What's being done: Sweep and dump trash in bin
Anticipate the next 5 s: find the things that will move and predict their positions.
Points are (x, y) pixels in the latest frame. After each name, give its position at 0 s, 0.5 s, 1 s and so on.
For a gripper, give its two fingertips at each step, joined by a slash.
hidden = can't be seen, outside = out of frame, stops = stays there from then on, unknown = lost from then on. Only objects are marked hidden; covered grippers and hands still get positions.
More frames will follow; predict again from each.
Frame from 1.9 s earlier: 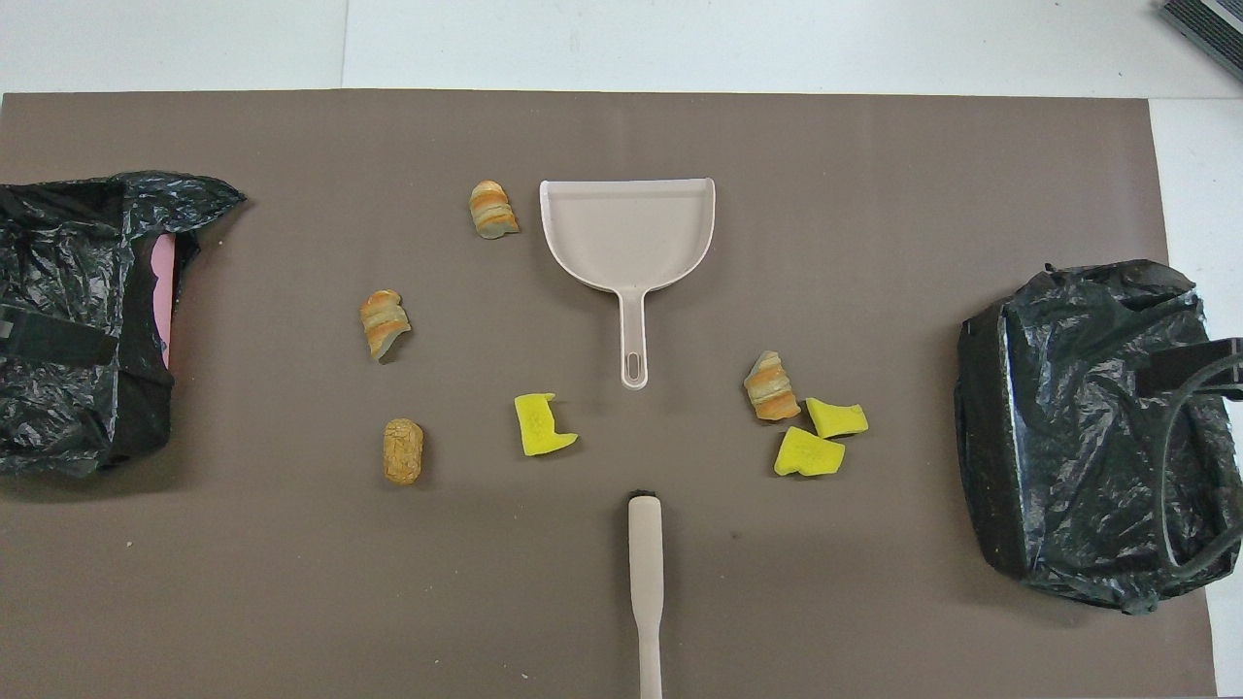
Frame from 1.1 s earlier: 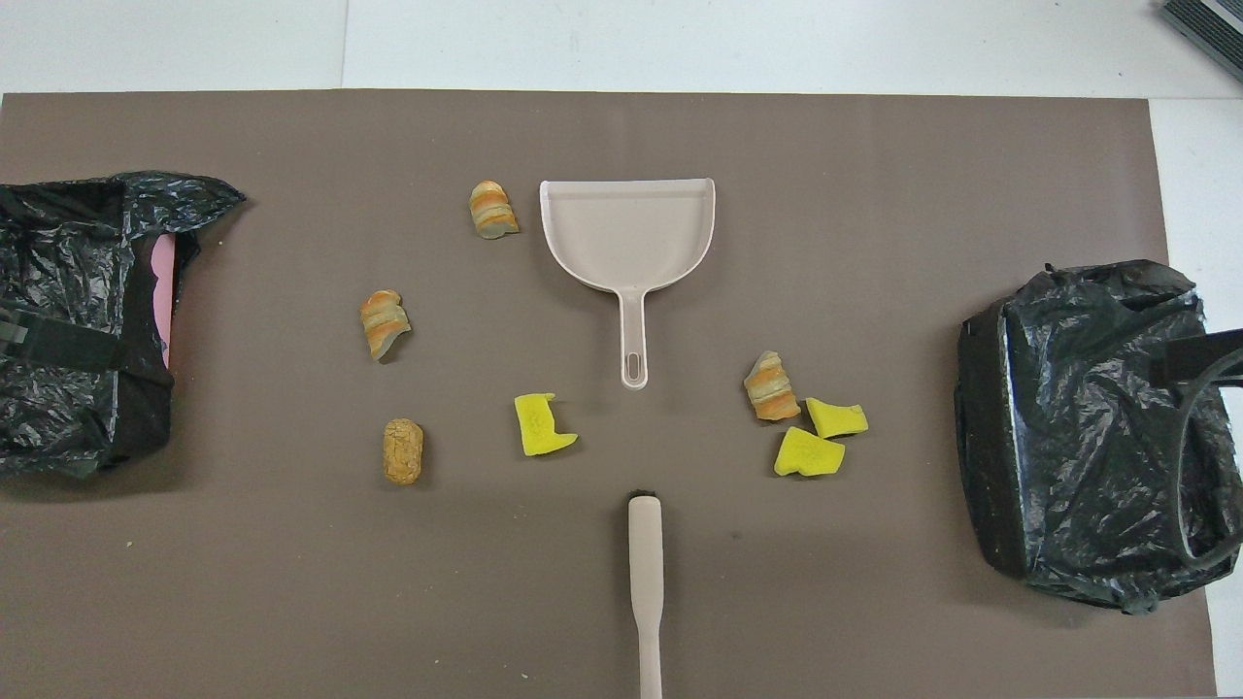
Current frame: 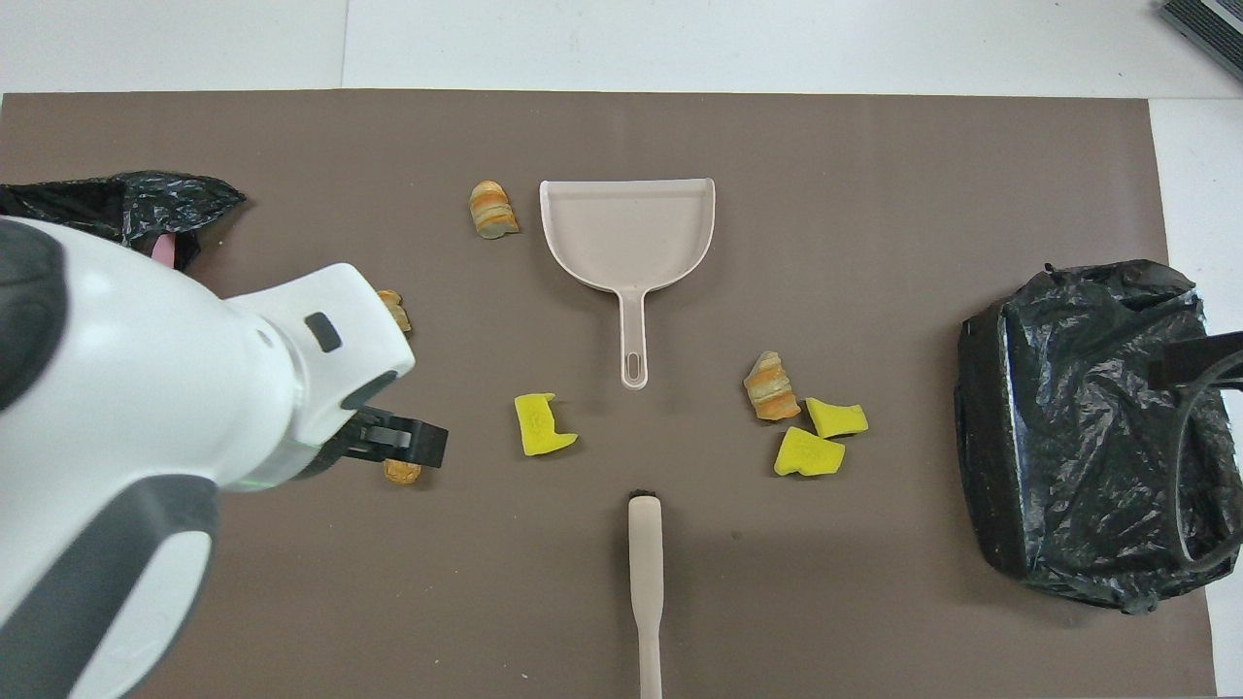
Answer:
beige hand brush: (647, 596) (647, 596) (647, 596) (647, 596) (647, 596) (647, 596) (649, 590) (601, 544) (482, 454) (385, 416) (291, 379)
robot's left gripper: (406, 439)/(298, 419) (558, 524)/(459, 513) (628, 599)/(540, 587) (677, 628)/(599, 623) (681, 670)/(607, 658) (680, 667)/(614, 656) (663, 657)/(642, 653) (622, 615)/(600, 613) (497, 496)/(474, 498) (350, 431)/(328, 432) (297, 427)/(275, 426)
robot's right gripper: outside/(1160, 374) outside/(1158, 377) outside/(1157, 382) outside/(1159, 390) outside/(1159, 393) outside/(1158, 396) outside/(1138, 407) (1214, 412)/(1094, 408) (1039, 360)/(933, 355) (817, 329)/(734, 317) (705, 338)/(631, 330)

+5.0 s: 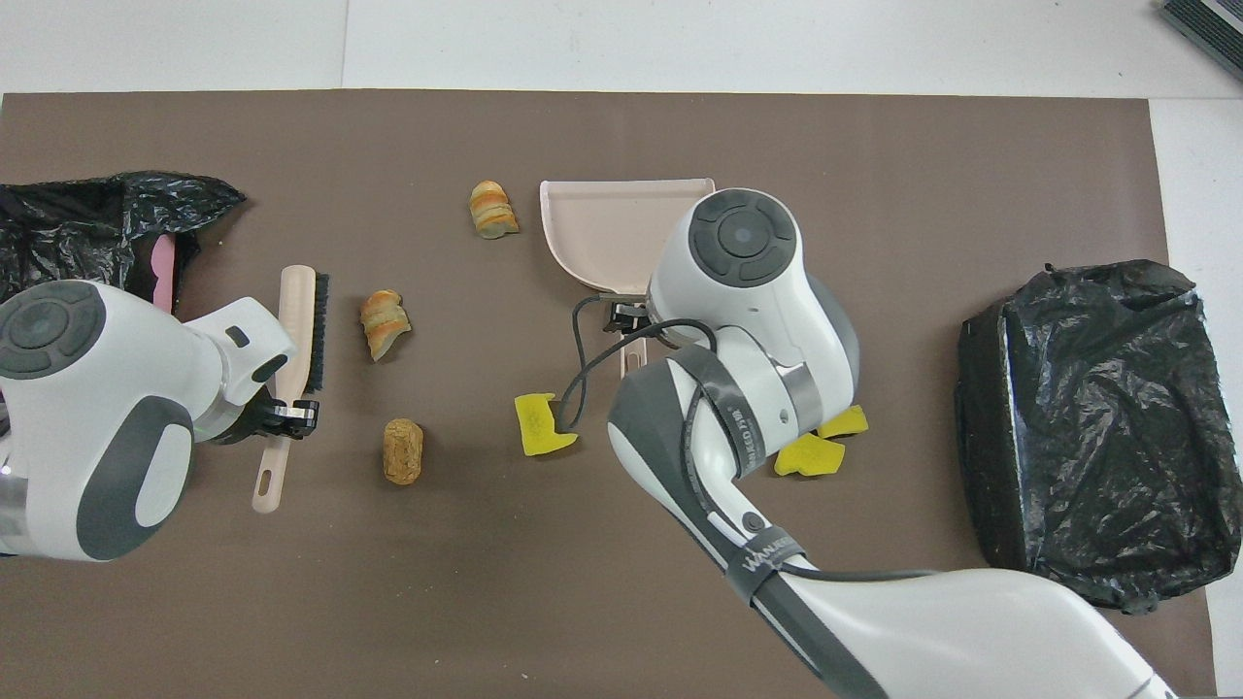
beige dustpan: (627, 247) (627, 247) (638, 247) (662, 262) (688, 313) (692, 393) (657, 423) (658, 403) stops
beige hand brush: (291, 379) (291, 384) (295, 382) (303, 380) (337, 390) (408, 413) (403, 438) (371, 484) (351, 512) (386, 494) (429, 482)
striped croissant piece: (385, 324) (385, 324) (385, 324) (385, 324) (406, 330) (470, 354) (487, 363) stops
brown oval bread roll: (402, 450) (402, 450) (402, 450) (402, 450) (402, 450) hidden hidden (402, 450) (402, 450) (421, 445) (462, 435)
robot's left gripper: (298, 426)/(276, 426) (294, 435)/(272, 435) (301, 422)/(279, 422) (307, 423)/(285, 423) (331, 431)/(310, 429) (405, 455)/(385, 449) (415, 480)/(392, 477) (389, 523)/(365, 527) (372, 556)/(349, 563) (401, 535)/(380, 542) (453, 520)/(432, 524)
robot's right gripper: (709, 338)/(634, 330) (675, 327)/(604, 323) (665, 339)/(630, 339) (686, 321)/(662, 328) (787, 342)/(771, 363) (810, 404)/(803, 430) (767, 441)/(762, 466) (774, 417)/(768, 442) (772, 424)/(764, 448) (778, 414)/(764, 473) (786, 403)/(771, 474)

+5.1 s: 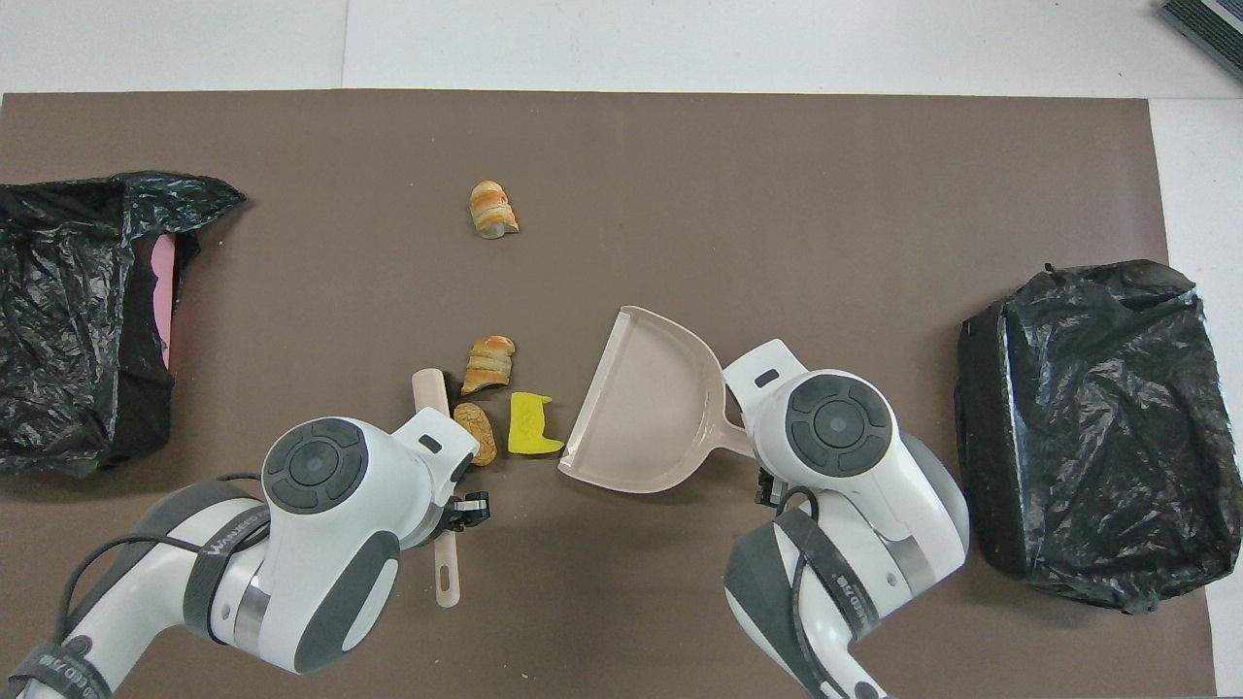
beige hand brush: (439, 480) (443, 478) (444, 478) (474, 479) (549, 492) (557, 448) (477, 337) (417, 249) (387, 195) (395, 186) (411, 210)
striped croissant piece: (488, 363) (488, 363) (488, 363) (507, 357) (526, 352) stops
brown oval bread roll: (474, 433) (480, 433) (481, 433) (517, 434) (589, 437) (629, 438) stops
yellow L-shaped sponge piece: (532, 425) (532, 425) (532, 425) (559, 423) (623, 420) (660, 415) stops
robot's left gripper: (457, 519)/(437, 523) (461, 516)/(441, 519) (461, 516)/(441, 519) (476, 519)/(456, 520) (545, 536)/(525, 531) (601, 516)/(579, 511) (487, 384)/(466, 383) (410, 292)/(390, 290) (382, 245)/(362, 239) (383, 233)/(366, 222) (386, 242)/(374, 226)
robot's right gripper: (783, 407)/(769, 475) (772, 430)/(767, 457) stops

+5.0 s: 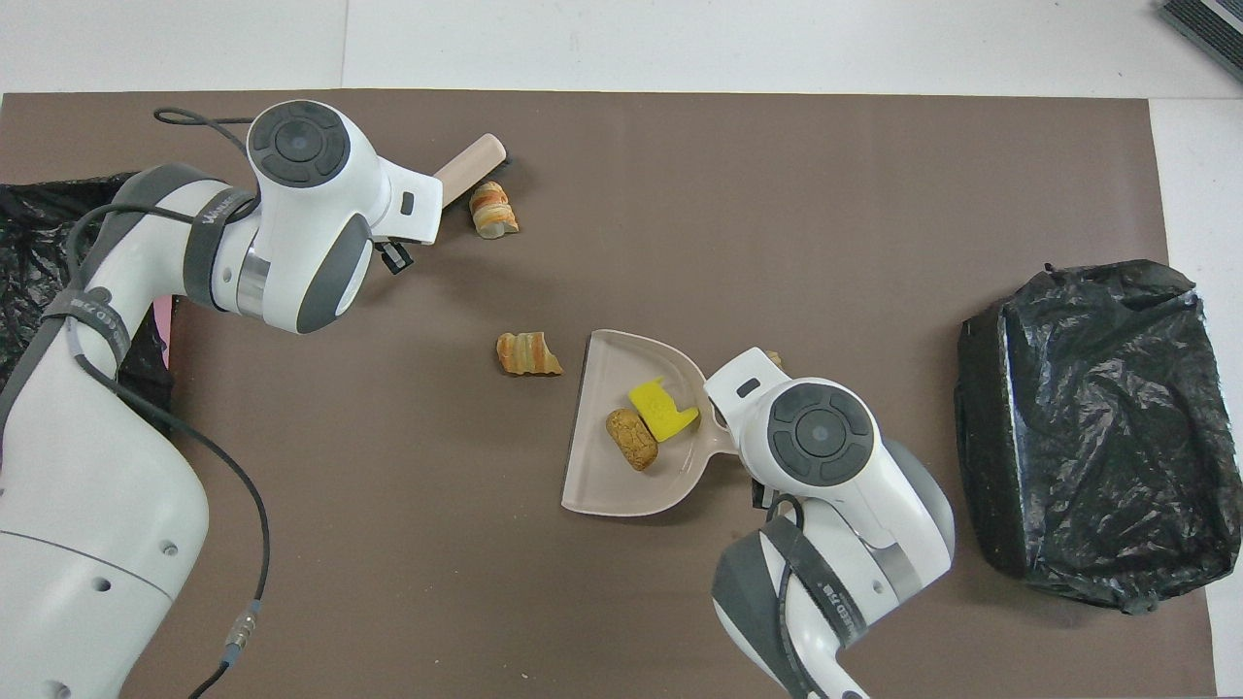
beige dustpan: (645, 425) (645, 425) (645, 425) (645, 431) (645, 431) (645, 431) (645, 431) (645, 431) (645, 431) (658, 422) (734, 374)
beige hand brush: (410, 208) (450, 256) (447, 321) (496, 392) (531, 415) (511, 449) (505, 495) (576, 537) (587, 537) (546, 518) (533, 514)
striped croissant piece: (528, 353) (528, 353) (530, 361) (545, 427) (570, 454) (575, 458) (576, 458) (619, 463) (639, 461) (651, 459) (722, 416)
striped croissant piece: (493, 210) (526, 252) (526, 315) (573, 382) (609, 393) (614, 391) (614, 390) (615, 390) (616, 392) (629, 383) (705, 331)
brown oval bread roll: (631, 437) (631, 437) (631, 437) (633, 442) (636, 448) (637, 449) (637, 449) (651, 444) (670, 431) (684, 418) (762, 373)
yellow L-shaped sponge piece: (662, 412) (662, 412) (662, 412) (664, 417) (669, 426) (670, 427) (670, 427) (678, 420) (671, 392) (680, 377) (761, 328)
robot's left gripper: (386, 240)/(374, 224) (412, 284)/(404, 266) (404, 345)/(397, 327) (465, 427)/(454, 410) (521, 459)/(505, 446) (511, 490)/(490, 483) (506, 535)/(485, 534) (590, 583)/(569, 582) (612, 583)/(590, 583) (559, 559)/(536, 561) (549, 556)/(526, 557)
robot's right gripper: (766, 433)/(763, 458) (766, 433)/(764, 458) (767, 434)/(764, 459) (769, 440)/(766, 465) (769, 440)/(766, 465) (769, 440)/(766, 465) (769, 440)/(766, 465) (769, 440)/(766, 464) (769, 440)/(766, 464) (773, 437)/(770, 462) (863, 398)/(856, 424)

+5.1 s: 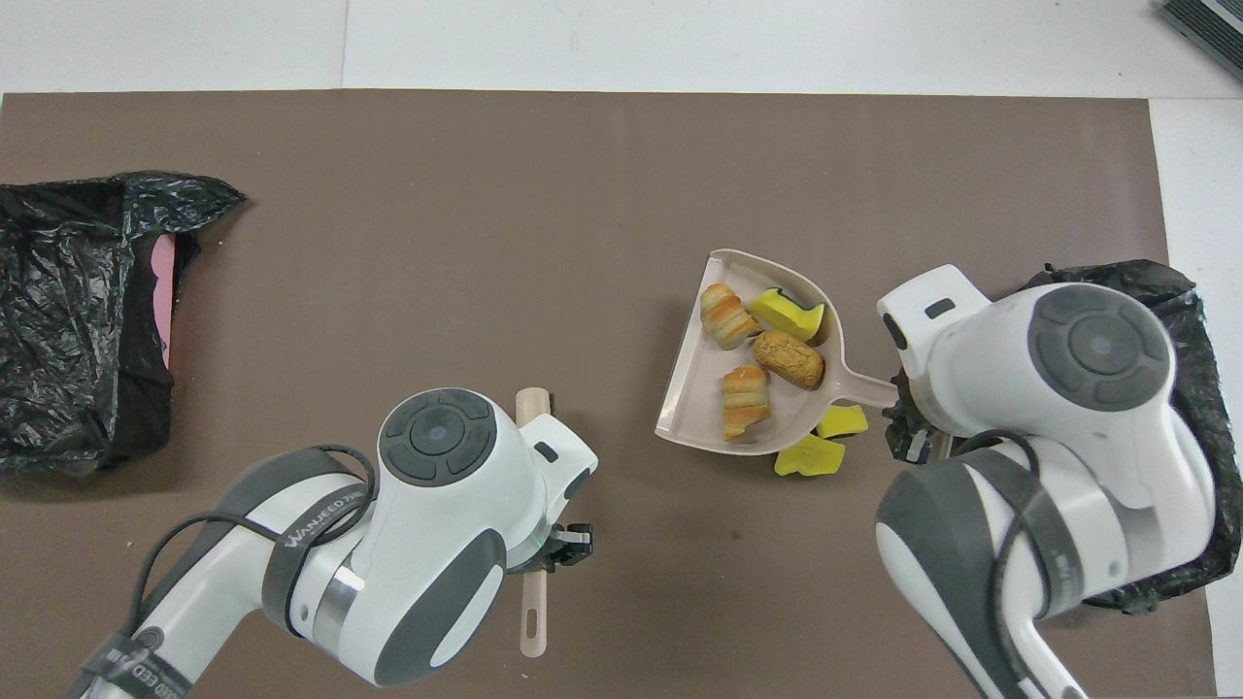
beige dustpan: (757, 359) (942, 376) (1166, 434) (1237, 478) (1215, 504) (1223, 481) (1241, 507) (1241, 500) (1241, 532) (1241, 558) (1160, 507)
beige hand brush: (532, 515) (572, 582) (586, 624) (596, 635) stops
striped croissant piece: (744, 402) (915, 421) (1135, 476) (1197, 513) (1144, 541) (1083, 549) stops
striped croissant piece: (728, 315) (899, 322) (1116, 383) (1181, 426) (1082, 470) (1050, 485) stops
brown oval bread roll: (787, 359) (967, 378) (1195, 432) (1241, 467) (1167, 485) (1090, 462) stops
yellow L-shaped sponge piece: (787, 313) (971, 322) (1188, 377) (1241, 409) (1167, 426) (1174, 403) (1199, 440) (1150, 452) (1126, 490) (1118, 528) (1124, 533)
robot's left gripper: (549, 557)/(526, 558) (588, 639)/(565, 640) (603, 689)/(581, 691) outside (629, 682)/(582, 688) (604, 519)/(521, 517) (473, 376)/(375, 359) (249, 362)/(129, 338) (203, 345)/(80, 325) (158, 322)/(34, 303) (136, 338)/(9, 314)
robot's right gripper: (895, 386)/(888, 413) (1114, 414)/(1105, 445) outside outside outside outside outside outside outside outside outside

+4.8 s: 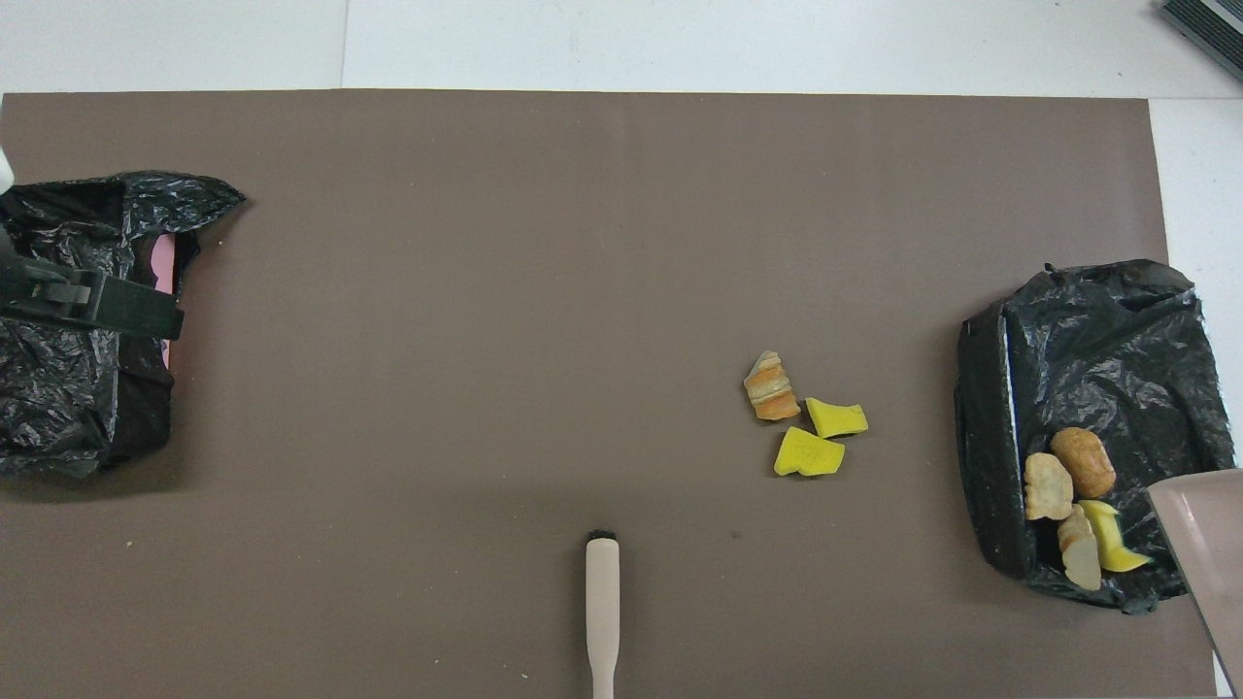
beige dustpan: (1241, 561) (1067, 445) (895, 348) (749, 300) (646, 288) (582, 266) (569, 270) stops
robot's left gripper: (139, 322)/(14, 300) (131, 341)/(4, 318) (130, 342)/(3, 318) (130, 342)/(3, 318) (130, 342)/(3, 318) (130, 342)/(3, 318) (129, 344)/(2, 321) (117, 357)/outside (168, 333)/(48, 311) (416, 307)/(325, 285) (548, 328)/(474, 308)
robot's right gripper: outside outside (994, 433)/(968, 454) (796, 405)/(768, 414) (652, 381)/(626, 382) (589, 360)/(564, 360) (588, 366)/(553, 367) (610, 453)/(525, 453) (627, 659)/(539, 667) outside outside

